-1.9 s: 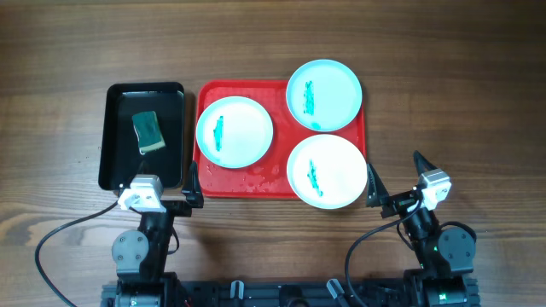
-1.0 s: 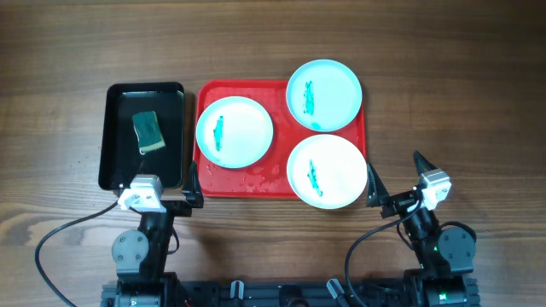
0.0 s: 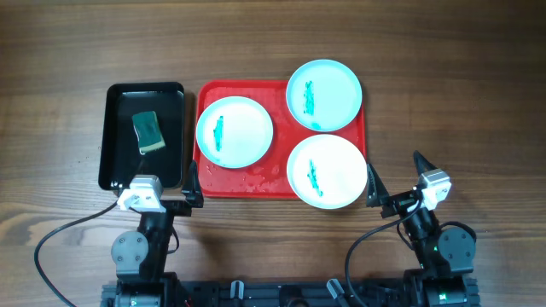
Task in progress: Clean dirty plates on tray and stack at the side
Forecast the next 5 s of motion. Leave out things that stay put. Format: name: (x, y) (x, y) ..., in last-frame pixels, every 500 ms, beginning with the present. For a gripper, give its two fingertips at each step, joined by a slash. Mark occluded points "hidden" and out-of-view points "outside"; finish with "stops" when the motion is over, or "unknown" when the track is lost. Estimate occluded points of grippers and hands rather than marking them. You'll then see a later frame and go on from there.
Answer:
robot's left gripper: (147, 161)/(192, 161) (142, 164)/(188, 163) (137, 157)/(184, 154) (129, 138)/(178, 129) (155, 125)/(198, 116) (114, 141)/(156, 117) (116, 140)/(152, 118) (123, 136)/(145, 122) (139, 134)/(149, 129) (148, 135)/(154, 132) (149, 131)/(149, 131)
robot's right gripper: (370, 165)/(413, 153) (370, 163)/(415, 149) (365, 143)/(408, 127) (350, 117)/(388, 104) (333, 99)/(364, 95) (280, 111)/(296, 110) (270, 121)/(277, 121) (268, 127)/(269, 127) stops

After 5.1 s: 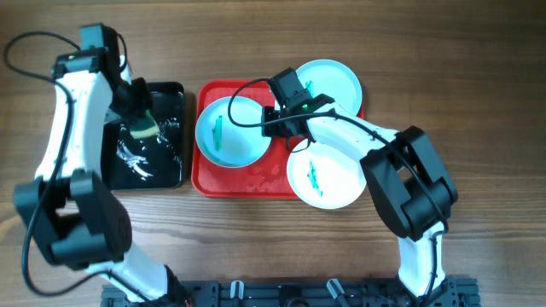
green and yellow sponge: (142, 125) (183, 115) (212, 128) (220, 130) (233, 128) (247, 125) (226, 114) (205, 103) (183, 103) (159, 119) (149, 125)
light blue plate: (234, 132) (233, 134) (237, 136) (240, 136) (241, 133) (242, 130) (242, 131) (242, 131) (245, 130) (250, 128) (253, 106)
robot's left gripper: (142, 118)/(142, 118) (186, 107)/(186, 107) (214, 120)/(214, 120) (227, 126)/(227, 126) (225, 142)/(225, 142) (251, 117)/(251, 117) (224, 112)/(224, 112) (253, 136)/(253, 136) (165, 104)/(165, 104) (143, 116)/(143, 116) (147, 118)/(147, 118)
robot's right gripper: (268, 127)/(268, 127) (268, 130)/(268, 130) (273, 131)/(273, 131) (276, 131)/(276, 131) (276, 131)/(276, 131) (278, 128)/(278, 128) (278, 128)/(278, 128) (278, 128)/(278, 128) (275, 132)/(278, 133) (277, 141)/(277, 141) (295, 106)/(295, 106)

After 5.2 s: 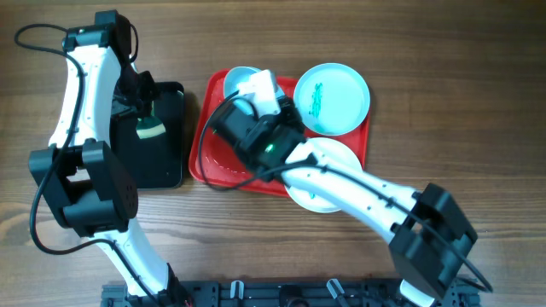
green and yellow sponge: (149, 125) (149, 125) (149, 125) (149, 125) (149, 125) (149, 125) (149, 125) (149, 126) (143, 124) (138, 123) (138, 122)
light blue plate: (253, 92) (318, 95) (383, 98) (431, 110) (424, 132) stops
robot's left gripper: (147, 118)/(147, 118) (147, 118)/(147, 118) (147, 118)/(147, 118) (147, 118)/(147, 118) (147, 118)/(147, 118) (147, 118)/(147, 118) (147, 118)/(147, 118) (147, 119)/(147, 119) (134, 112)/(135, 112) stops
robot's right gripper: (287, 97)/(287, 97) (286, 80)/(286, 80) (327, 93)/(327, 93) (466, 141)/(467, 141) (448, 149)/(462, 162) (367, 134)/(381, 137) (364, 136)/(365, 136) (358, 131)/(372, 133) (365, 139)/(378, 141) (364, 173)/(373, 175) (369, 179)/(369, 179)

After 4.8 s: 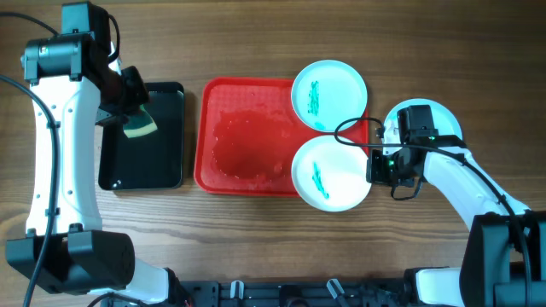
green and yellow sponge: (138, 123) (138, 122) (175, 119) (211, 125) (225, 135) (241, 151) (243, 138) (239, 127) (234, 129) (237, 124) (216, 119)
white plate: (332, 173) (309, 158) (247, 141) (246, 138) (243, 139) (241, 140) (242, 136) (242, 133) (240, 135) (241, 135) (247, 135)
robot's left gripper: (135, 110)/(135, 110) (135, 109)/(135, 109) (179, 107)/(179, 107) (205, 115)/(205, 115) (224, 131)/(224, 131) (253, 149)/(253, 149) (217, 130)/(217, 130) (262, 140)/(262, 140) (225, 138)/(225, 138) (244, 115)/(244, 115) (190, 84)/(190, 84)
robot's right gripper: (368, 176)/(369, 176) (343, 156)/(344, 156) (283, 142)/(284, 142) (281, 132)/(286, 132) (278, 133)/(278, 133) (277, 133)/(278, 133) (274, 135)/(274, 135) (278, 132)/(278, 132) (273, 135)/(273, 135) (277, 131)/(277, 131) (275, 144)/(276, 144)

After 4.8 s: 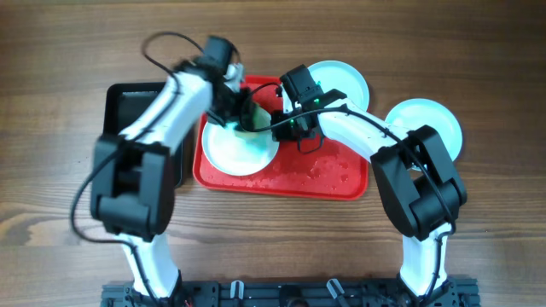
green and yellow sponge: (248, 119) (169, 118) (154, 124) stops
white plate: (241, 139) (255, 129) (269, 104) (262, 110) (333, 109) (424, 114) (425, 134) stops
light blue plate: (331, 96) (331, 96) (331, 96) (331, 96) (331, 96) (331, 96) (331, 96) (331, 96) (307, 127) (298, 134) (295, 139)
robot's left gripper: (246, 116)/(246, 116) (150, 110)/(150, 110) (152, 117)/(152, 117) stops
robot's right gripper: (275, 135)/(275, 135) (290, 127)/(290, 127) (295, 105)/(296, 105) (289, 97)/(289, 97) (324, 95)/(325, 95) (472, 139)/(472, 139) (435, 126)/(453, 140) (354, 118)/(364, 123) (337, 143)/(339, 144) (326, 113)/(344, 111) (328, 126)/(328, 126)

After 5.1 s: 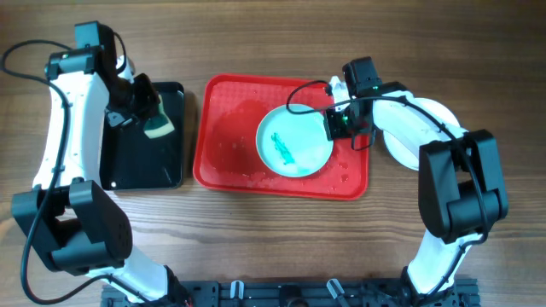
green and yellow sponge: (157, 123) (217, 109) (251, 129) (277, 143) (269, 123) (250, 114) (224, 115) (196, 118) (157, 131) stops
light blue plate: (294, 140) (269, 130) (269, 130) (269, 130) (270, 124) (269, 124) (266, 127) (268, 127) (287, 114) (289, 109) (305, 112)
robot's left gripper: (156, 114)/(156, 114) (215, 100)/(216, 100) (251, 121)/(251, 121) (279, 138)/(279, 138) (243, 118)/(244, 118) (282, 135)/(282, 135) (238, 120)/(238, 120) (177, 104)/(177, 104) (148, 121)/(148, 121) stops
robot's right gripper: (328, 134)/(328, 134) (305, 138)/(305, 138) (305, 138)/(305, 138) (305, 137)/(305, 137) (302, 136)/(302, 136) (305, 136)/(305, 136) (302, 136)/(302, 136) (302, 136)/(302, 136) (322, 106)/(323, 106) (320, 99)/(321, 99) (335, 114)/(335, 114)

